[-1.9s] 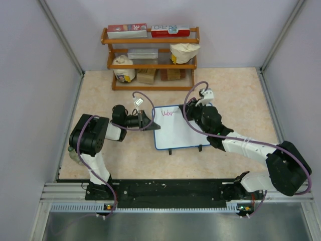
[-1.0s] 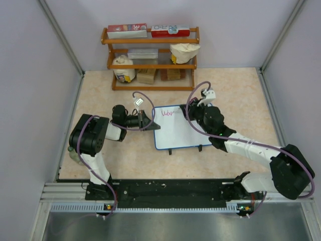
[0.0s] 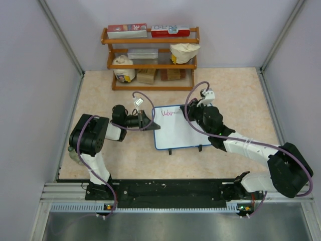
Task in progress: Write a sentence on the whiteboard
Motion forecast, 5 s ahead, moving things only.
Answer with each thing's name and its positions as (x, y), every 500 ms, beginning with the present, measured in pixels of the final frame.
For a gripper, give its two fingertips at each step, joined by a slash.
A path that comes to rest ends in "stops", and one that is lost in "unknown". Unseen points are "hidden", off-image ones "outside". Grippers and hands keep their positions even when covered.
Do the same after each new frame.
robot's right gripper: (182, 106)/(183, 106) (182, 107)/(183, 107) (183, 104)/(184, 104) (183, 104)/(184, 104) (184, 107)/(185, 107) (184, 105)/(185, 105) (184, 105)/(186, 104) (186, 106)/(187, 105) (186, 107)/(187, 107) (188, 104)/(189, 104) (186, 103)/(187, 103)

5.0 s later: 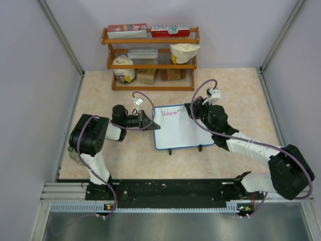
pink marker pen: (190, 104) (191, 104) (193, 103) (192, 103) (192, 103) (192, 105) (193, 107) (194, 103) (196, 99) (195, 100) (195, 102)
robot's right gripper: (186, 103)/(187, 103) (187, 104)/(188, 104) (190, 103)/(191, 103) (189, 103)/(190, 103) (188, 103)/(189, 103) (189, 105)/(190, 105) (189, 108)/(190, 108) (191, 105)/(192, 105) (192, 98)/(193, 98) (191, 100)/(192, 100) (191, 102)/(192, 102)

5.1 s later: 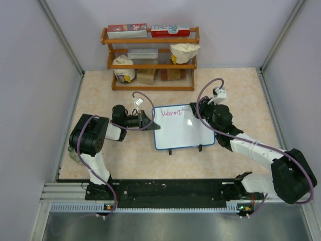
pink marker pen: (195, 103) (196, 107) (196, 106) (196, 104) (197, 105) (198, 106) (200, 106) (204, 104) stops
robot's right gripper: (191, 103)/(192, 103) (192, 108)/(193, 108) (192, 106)/(193, 106) (192, 104)/(193, 104) (194, 104)/(195, 104) (195, 107)/(196, 107) (197, 105)/(198, 105) (200, 104)/(201, 104) stops

